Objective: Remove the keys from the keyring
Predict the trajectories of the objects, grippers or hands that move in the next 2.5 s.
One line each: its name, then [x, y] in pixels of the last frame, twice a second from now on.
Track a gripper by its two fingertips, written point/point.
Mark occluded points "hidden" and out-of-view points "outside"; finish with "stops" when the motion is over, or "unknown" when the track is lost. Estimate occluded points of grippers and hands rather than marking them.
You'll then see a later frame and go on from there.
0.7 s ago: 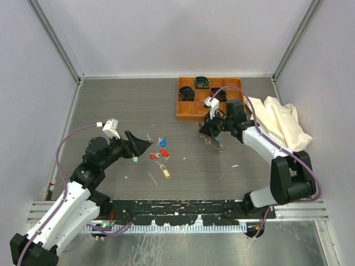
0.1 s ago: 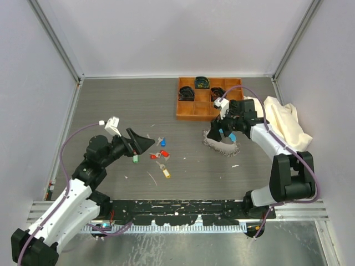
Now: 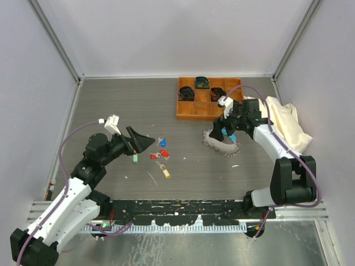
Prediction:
robot's left gripper: [142, 141]/[154, 139] [133, 117]/[147, 118] [122, 120]/[137, 124] [121, 122]/[135, 127] [129, 120]/[141, 125] [130, 117]/[143, 123]
robot's right gripper: [210, 135]/[220, 125] [234, 101]/[254, 91] [244, 92]/[268, 86] [244, 92]/[267, 87] [239, 89]/[260, 83] [241, 85]/[263, 78]

